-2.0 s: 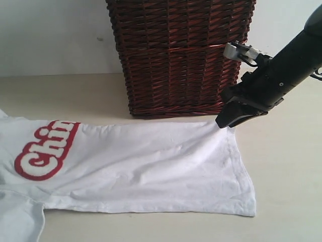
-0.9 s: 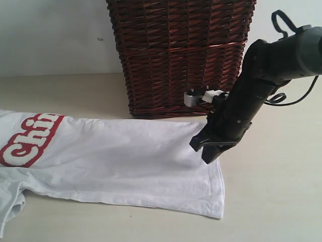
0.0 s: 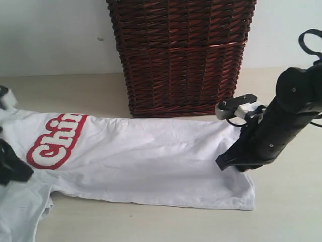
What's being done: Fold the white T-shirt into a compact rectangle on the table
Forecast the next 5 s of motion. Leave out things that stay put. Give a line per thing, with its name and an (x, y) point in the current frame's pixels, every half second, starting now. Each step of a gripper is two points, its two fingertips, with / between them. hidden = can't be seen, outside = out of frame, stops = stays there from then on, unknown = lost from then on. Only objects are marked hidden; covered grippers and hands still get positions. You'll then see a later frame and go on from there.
white T-shirt with red lettering: (117, 161) (118, 162) (120, 161) (124, 163) (129, 168) (130, 168) (130, 168) (130, 166) (130, 161) stops
robot's left gripper: (43, 168)/(44, 168) (13, 231)/outside (27, 215)/outside (27, 241)/outside (35, 150)/(36, 155) (75, 109)/(79, 132) (56, 133)/(65, 152) (17, 159)/(33, 178) (41, 169)/(53, 183) (13, 110)/(36, 121) (8, 140)/(28, 144)
robot's right gripper: (239, 170)/(239, 170) (238, 156)/(239, 156) (238, 155)/(238, 155) (237, 155)/(238, 155) (237, 155)/(238, 155) (238, 158)/(238, 157) (238, 158)/(238, 158) (240, 164)/(241, 164) stops

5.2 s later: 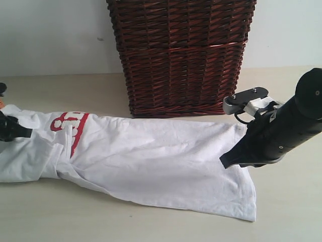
robot's left gripper: (18, 126)/(35, 129) (29, 128)/(31, 128) outside (1, 132)/(20, 140) (33, 126)/(39, 128) (21, 133)/(22, 133) outside outside outside (52, 147)/(61, 170) (88, 160)/(89, 164)

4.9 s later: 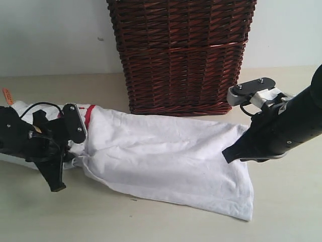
white T-shirt with red lettering: (133, 154) (142, 182) (145, 193) (144, 194) (144, 194) (144, 193) (145, 193) (108, 188) (61, 178) (85, 179) (97, 184)
robot's left gripper: (84, 155)/(85, 160) (87, 213)/(88, 217) (89, 212)/(88, 232) outside outside outside/(7, 185) (10, 189)/(14, 187) outside outside (122, 114)/(127, 115) (158, 145)/(168, 150)
robot's right gripper: (240, 157)/(240, 157) (240, 157)/(240, 157) (240, 157)/(240, 157) (239, 157)/(239, 157) (238, 157)/(238, 157) (238, 157)/(238, 157) (238, 157)/(238, 157) (238, 157)/(238, 157) (228, 154)/(229, 154) (227, 150)/(227, 150) (227, 150)/(227, 150)

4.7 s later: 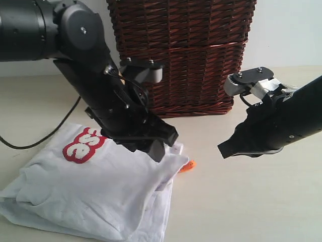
robot's left gripper: (153, 149)/(178, 159) (152, 168)/(153, 168) (150, 203)/(151, 203) (167, 125)/(167, 125) (112, 25)/(112, 26) outside stops
robot's right gripper: (227, 150)/(227, 150) (227, 150)/(227, 150) (227, 150)/(227, 150) (228, 146)/(229, 146) (281, 90)/(282, 90) outside stops

